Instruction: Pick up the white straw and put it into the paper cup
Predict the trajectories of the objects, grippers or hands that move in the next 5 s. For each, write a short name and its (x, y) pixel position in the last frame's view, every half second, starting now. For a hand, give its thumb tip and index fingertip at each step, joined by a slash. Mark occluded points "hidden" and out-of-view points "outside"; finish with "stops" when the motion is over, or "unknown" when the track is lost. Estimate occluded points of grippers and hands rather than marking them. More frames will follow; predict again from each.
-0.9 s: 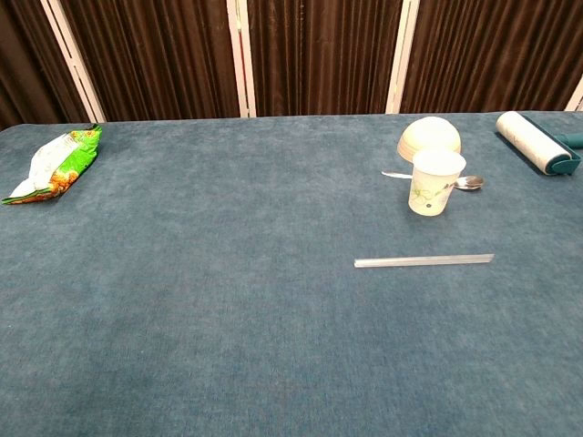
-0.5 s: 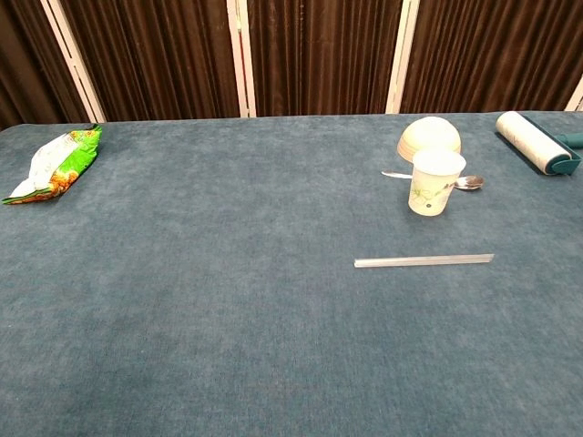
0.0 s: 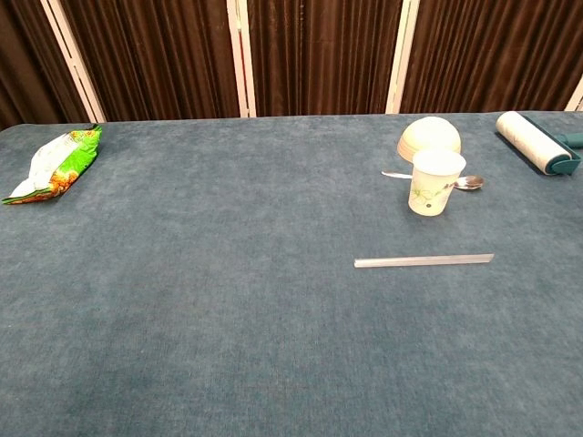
white straw: (424, 261) (424, 261) (424, 261) (424, 261) (424, 261) (424, 261) (424, 261) (424, 263) (414, 206) (429, 75) (441, 52)
black and white robot hand: outside outside outside (451, 211)/(444, 190) (434, 244)/(429, 227) (421, 258)/(419, 244) (418, 266)/(418, 255) (414, 266)/(417, 258) (406, 209)/(411, 198) (422, 67)/(427, 66) (437, 43)/(443, 41)

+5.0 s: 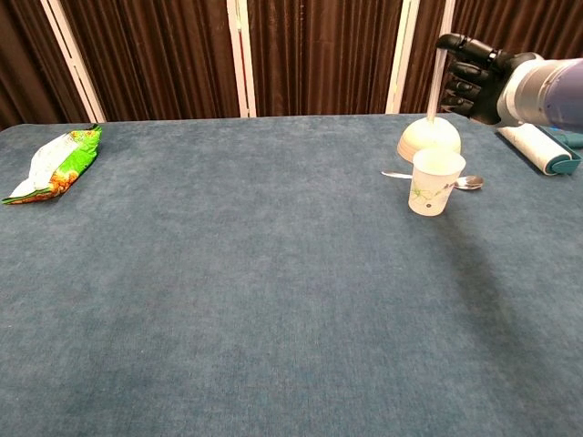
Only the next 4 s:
white straw: (441, 52) (452, 87) (457, 102) (454, 107) (457, 105) (461, 96) (448, 148) stops
black and white robot hand: (437, 43)/(443, 41) (448, 78)/(453, 77) (454, 93)/(459, 91) (450, 98)/(456, 96) (452, 94)/(458, 93) (456, 86)/(464, 86) (459, 85)/(470, 86) (475, 69)/(486, 70) outside

